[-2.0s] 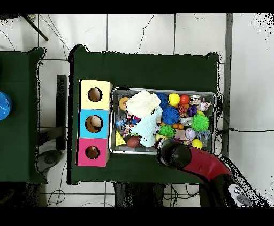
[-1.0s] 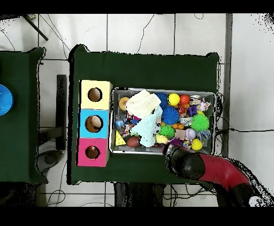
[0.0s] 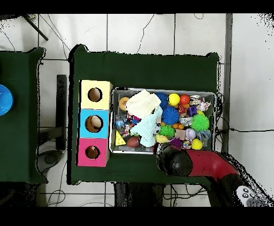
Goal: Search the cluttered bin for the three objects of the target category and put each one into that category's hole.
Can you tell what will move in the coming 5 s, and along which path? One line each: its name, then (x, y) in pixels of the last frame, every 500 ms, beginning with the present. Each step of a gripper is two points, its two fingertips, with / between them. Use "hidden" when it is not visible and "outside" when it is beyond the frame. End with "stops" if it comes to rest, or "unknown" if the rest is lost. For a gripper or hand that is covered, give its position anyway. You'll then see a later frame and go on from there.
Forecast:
blue plastic bowl: (0, 100) (0, 100) (0, 100) (0, 100) (0, 100) (0, 100) (0, 101) (0, 103) (0, 101) (0, 94) (0, 91)
gripper: (159, 146)/(167, 148) (153, 147)/(161, 149) (152, 148)/(160, 149) (153, 148)/(161, 150) (155, 147)/(162, 149) (156, 146)/(163, 148) (154, 146)/(161, 149) (153, 145)/(161, 147) (154, 145)/(161, 148) (157, 146)/(164, 149) (161, 146)/(168, 148)

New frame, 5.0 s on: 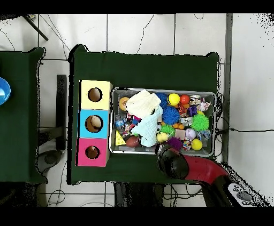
gripper: (161, 146)/(168, 148) (162, 145)/(169, 148) (161, 145)/(169, 148) (163, 143)/(170, 146) (164, 137)/(172, 141) (163, 135)/(170, 138) (157, 134)/(165, 137) (156, 133)/(163, 136) (159, 134)/(166, 137) (164, 135)/(171, 139) (165, 136)/(169, 139)

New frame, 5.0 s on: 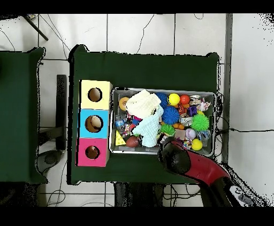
pale yellow plush toy: (164, 138) (164, 138) (164, 138) (163, 139) (162, 140) (162, 140) (160, 140) (154, 142) (150, 142) (139, 141) (124, 142)
gripper: (165, 136)/(171, 139) (167, 138)/(167, 138) (167, 138)/(167, 138) (168, 140)/(168, 140) (167, 142)/(167, 142) (167, 140)/(167, 140) (166, 140)/(166, 140) (158, 144)/(158, 144) (154, 144)/(154, 144) (146, 143)/(146, 143) (130, 143)/(130, 143)

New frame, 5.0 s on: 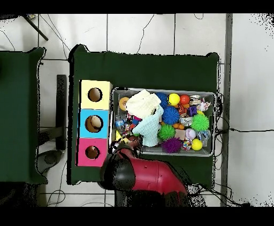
pale yellow plush toy: (123, 142) (116, 144) (112, 147) (107, 149) (106, 148) (105, 149) (102, 150) (99, 151) (96, 151) (93, 150) (92, 150)
gripper: (128, 143)/(128, 143) (120, 145)/(120, 145) (116, 148)/(116, 148) (112, 150)/(112, 150) (110, 149)/(110, 149) (108, 149)/(108, 149) (106, 152)/(106, 152) (104, 152)/(104, 152) (98, 152)/(98, 152) (95, 151)/(95, 151) (94, 149)/(96, 149)

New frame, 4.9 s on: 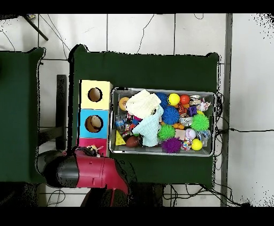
gripper: (95, 150)/(95, 150) (91, 148)/(100, 151) (93, 148)/(102, 151) (94, 148)/(103, 151) (94, 148)/(103, 151) (102, 147)/(111, 150) (121, 143)/(129, 147) (136, 141)/(144, 145) (141, 141)/(149, 145) (146, 137)/(154, 140) (154, 130)/(162, 133)

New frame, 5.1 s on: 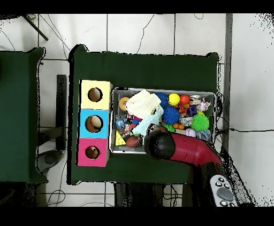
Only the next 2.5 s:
gripper: (157, 128)/(165, 131) (167, 124)/(174, 128) (170, 120)/(177, 124) (171, 118)/(179, 121) (177, 116)/(185, 119) (184, 115)/(191, 119)

